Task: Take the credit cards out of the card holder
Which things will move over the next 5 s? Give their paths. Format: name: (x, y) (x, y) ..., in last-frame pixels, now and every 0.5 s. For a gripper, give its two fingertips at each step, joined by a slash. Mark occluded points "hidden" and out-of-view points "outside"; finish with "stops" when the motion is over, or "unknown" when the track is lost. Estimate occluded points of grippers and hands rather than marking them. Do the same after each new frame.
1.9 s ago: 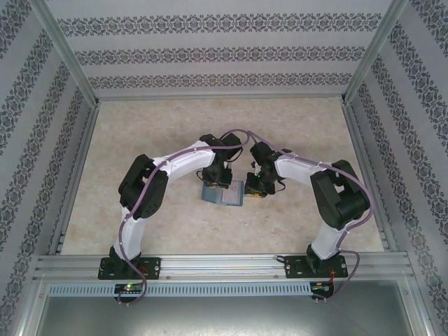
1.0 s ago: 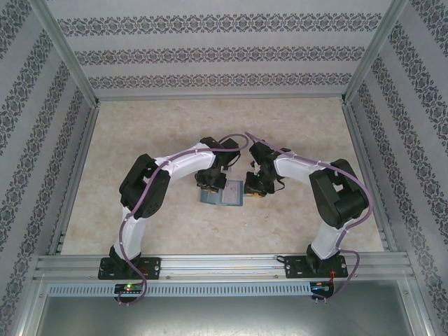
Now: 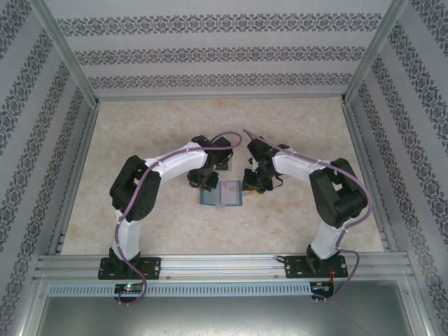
robot's left gripper: (202, 190)/(207, 191) (212, 187)/(217, 188) (226, 192)/(229, 192) (226, 192)/(228, 192) (225, 194)/(227, 193) (225, 194)/(227, 193) (222, 193)/(225, 193) (220, 190)/(225, 189) (220, 188)/(226, 187) stops
robot's right gripper: (244, 189)/(249, 190) (243, 189)/(248, 190) (239, 189)/(244, 190) (236, 189)/(241, 190) (233, 187)/(237, 188) (230, 189)/(235, 190) (232, 189)/(236, 190) (233, 190)/(237, 191) (231, 186)/(235, 187) stops

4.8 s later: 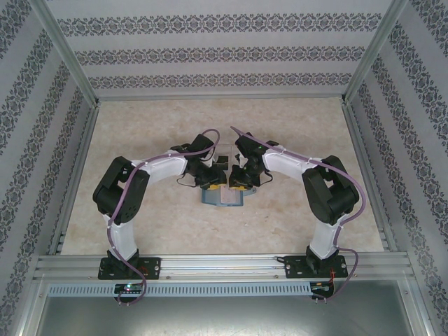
pink credit card: (228, 192) (228, 192) (228, 192) (228, 192) (222, 192) stops
robot's left gripper: (222, 187)/(227, 185) (221, 191)/(227, 188) (223, 191)/(226, 189) (224, 190)/(225, 190) (219, 189)/(220, 189) (213, 188)/(215, 188) (215, 188)/(218, 188) (220, 189)/(223, 188) (220, 191)/(222, 190) stops

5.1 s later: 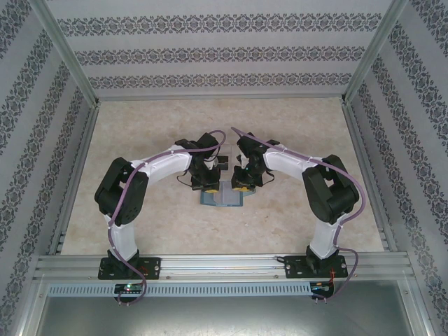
robot's left gripper: (219, 192)/(219, 192) (218, 189)/(218, 189) (218, 184)/(218, 184) (215, 177)/(215, 177) (219, 161)/(219, 161) (221, 149)/(221, 149) (218, 148)/(218, 148) (218, 152)/(218, 152) (217, 152)/(217, 154) (217, 147)/(217, 150) (219, 142)/(219, 146)
robot's right gripper: (233, 187)/(238, 188) (236, 184)/(241, 185) (240, 182)/(244, 183) (245, 178)/(250, 179) (251, 179)/(256, 180) (256, 183)/(261, 184) (260, 179)/(265, 181) stops

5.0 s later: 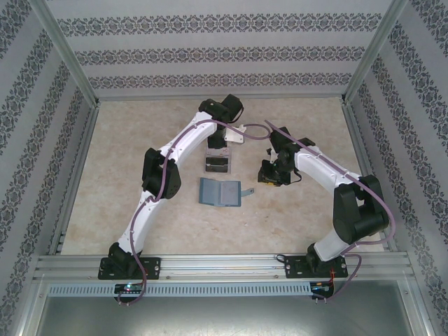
pink credit card: (218, 150) (218, 150) hidden hidden hidden hidden hidden hidden hidden (228, 196) (228, 196)
robot's left gripper: (219, 143)/(219, 146) (218, 145)/(218, 148) (219, 140)/(219, 143) (221, 131)/(222, 132) (220, 143)/(220, 143) (216, 149)/(216, 149) (223, 173)/(223, 173) (228, 190)/(228, 190) (232, 193)/(234, 193) (236, 197)/(239, 196) (238, 196)/(241, 195)
robot's right gripper: (260, 180)/(265, 182) (260, 180)/(265, 182) (260, 180)/(265, 181) (258, 180)/(264, 181) (256, 180)/(261, 181) (253, 181)/(258, 182) (243, 186)/(248, 187) (242, 190)/(247, 190) stops

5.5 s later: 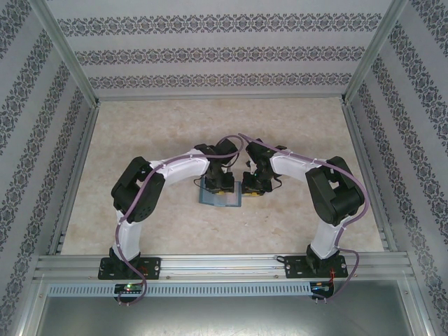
robot's left gripper: (227, 195)/(233, 194) (221, 192)/(229, 193) (235, 194)/(241, 194) (228, 195)/(236, 195) (218, 190)/(228, 193) (219, 190)/(221, 191) (212, 195)/(214, 196) (204, 198)/(208, 200) (200, 193)/(204, 194) (210, 189)/(210, 189) (227, 189)/(228, 189)
robot's right gripper: (243, 192)/(248, 193) (243, 192)/(248, 193) (244, 193)/(249, 193) (244, 193)/(249, 193) (245, 192)/(250, 193) (245, 192)/(250, 193) (245, 193)/(250, 193) (244, 193)/(249, 194) (239, 189)/(244, 189) (237, 189)/(242, 189) (233, 189)/(238, 190)

